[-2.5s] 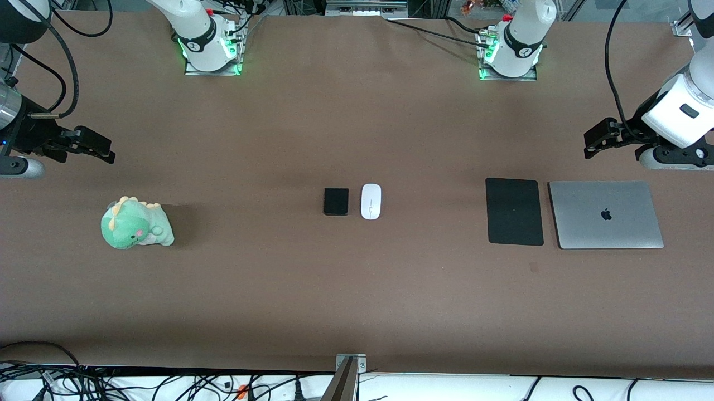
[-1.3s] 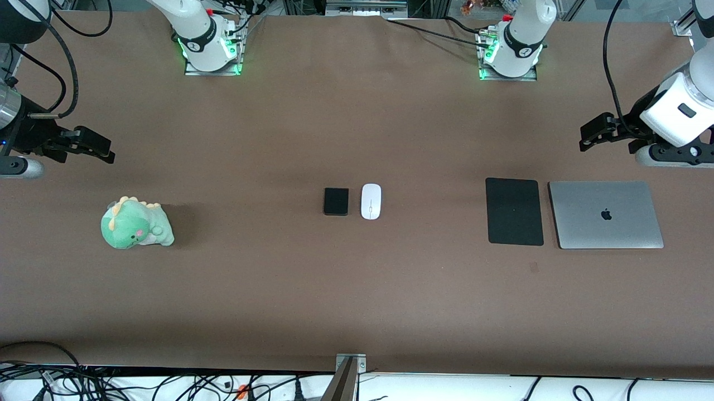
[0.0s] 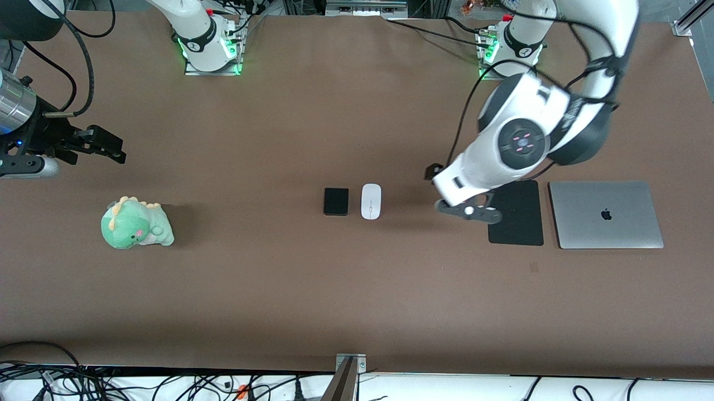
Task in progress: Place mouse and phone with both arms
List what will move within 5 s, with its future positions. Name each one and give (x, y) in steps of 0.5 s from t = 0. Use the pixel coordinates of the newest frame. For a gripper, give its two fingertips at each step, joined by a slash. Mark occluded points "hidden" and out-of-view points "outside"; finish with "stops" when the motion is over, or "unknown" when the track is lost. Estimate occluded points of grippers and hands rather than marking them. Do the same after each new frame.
white computer mouse: (370, 202) hidden hidden hidden hidden hidden hidden (526, 213) (522, 216) stops
robot's left gripper: (435, 181)/(470, 188) (378, 203)/(409, 211) (356, 211)/(385, 217) (357, 204)/(384, 210) (361, 202)/(379, 206) (403, 201)/(423, 203) (488, 219)/(510, 218) (518, 221)/(539, 222) (511, 221)/(530, 222) (507, 220)/(536, 222) (522, 223)/(556, 225)
robot's right gripper: (78, 161)/(122, 160) (78, 161)/(122, 160) (80, 161)/(124, 160) (91, 163)/(136, 161) (96, 164)/(140, 162) (119, 168)/(162, 164) (152, 172)/(193, 165) (198, 187)/(236, 186) (246, 201)/(281, 202) (293, 211)/(324, 215) (315, 207)/(344, 210)

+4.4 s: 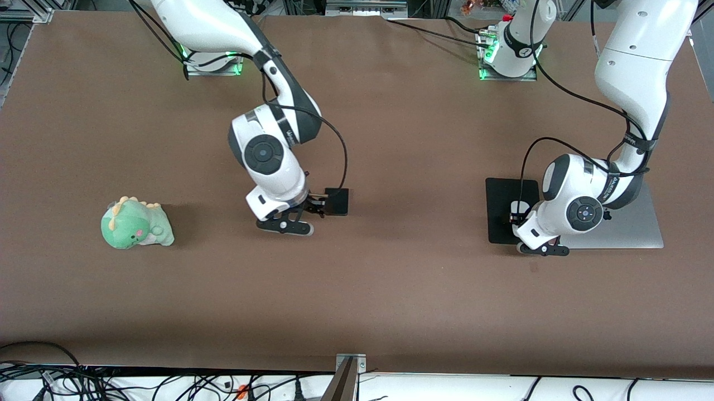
small black phone: (336, 202) (336, 202) (336, 202) (336, 202) (336, 202) (324, 207) (309, 214) (294, 221) (239, 221) (207, 213) (205, 213)
robot's left gripper: (508, 220)/(535, 222) (519, 224)/(553, 226) (542, 206)/(581, 212) (577, 189)/(623, 199) (601, 163)/(649, 171) (594, 156)/(640, 161) (598, 154)/(643, 160) (605, 157)/(651, 162) (613, 160)/(660, 164) (618, 160)/(665, 163) (622, 160)/(669, 163)
robot's right gripper: (289, 210)/(321, 215) (313, 208)/(342, 211) (319, 203)/(347, 204) (323, 204)/(351, 204) (326, 206)/(350, 205) (324, 208)/(347, 207) (302, 219)/(326, 217) (276, 226)/(301, 221) (225, 225)/(251, 221) (187, 216)/(213, 213) (186, 215)/(210, 214)

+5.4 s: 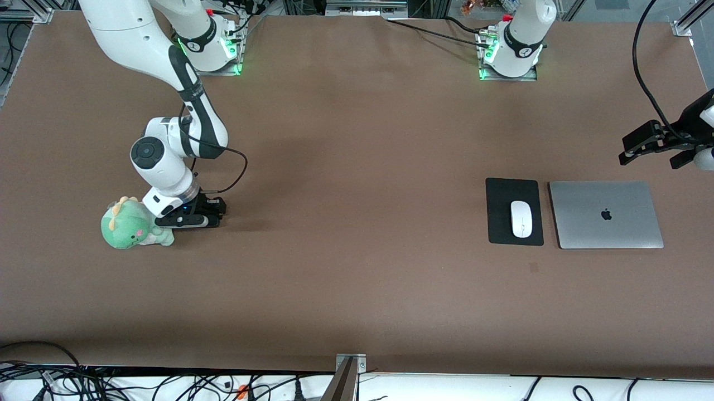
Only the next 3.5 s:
robot's right gripper: (194, 217)/(218, 216) (193, 218)/(221, 217) (189, 221)/(220, 220) (147, 206)/(183, 204) (99, 174)/(139, 173) (73, 156)/(116, 155) (53, 134)/(99, 132) (46, 159)/(92, 158)

